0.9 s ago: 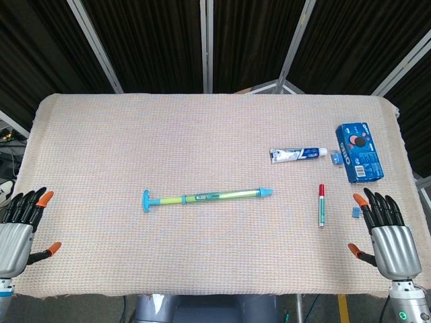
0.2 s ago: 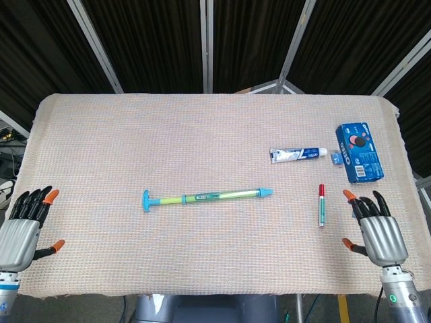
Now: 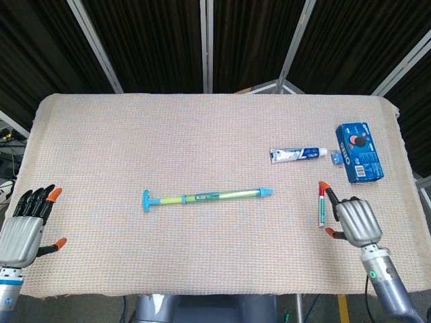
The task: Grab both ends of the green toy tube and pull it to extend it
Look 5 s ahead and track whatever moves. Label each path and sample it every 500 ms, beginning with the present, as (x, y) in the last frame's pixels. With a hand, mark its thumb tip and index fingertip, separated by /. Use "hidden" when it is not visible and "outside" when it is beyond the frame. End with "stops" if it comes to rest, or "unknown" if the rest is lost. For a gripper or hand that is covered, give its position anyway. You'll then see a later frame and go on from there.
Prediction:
left robot hand: (65, 240)/(61, 189) (62, 236)/(55, 186) (61, 235)/(54, 185) (61, 235)/(54, 185) (62, 235)/(55, 186) (88, 229)/(88, 182) (154, 215)/(163, 194) (162, 212)/(168, 197) (159, 212)/(164, 199) (158, 213)/(161, 201) (157, 210)/(158, 201)
right robot hand: (327, 229)/(321, 183) (266, 210)/(255, 176) (249, 203)/(242, 180) (243, 201)/(236, 184) (241, 200)/(237, 189) (241, 203)/(238, 193) (244, 205)/(240, 194) (244, 203)/(240, 193) stops

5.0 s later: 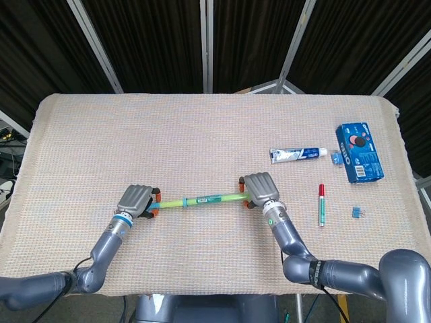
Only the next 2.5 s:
green toy tube with blue ends: (207, 199) (208, 196) (209, 193) (209, 191) (211, 191) (206, 192)
left robot hand: (157, 210)/(158, 201) (143, 206)/(144, 198) (130, 204)/(131, 196) (119, 202)/(120, 194) (117, 202)/(117, 194) (106, 202)/(105, 170)
right robot hand: (245, 201)/(242, 191) (259, 197)/(257, 186) (271, 194)/(270, 183) (281, 191)/(280, 180) (285, 190)/(284, 180) (297, 196)/(296, 161)

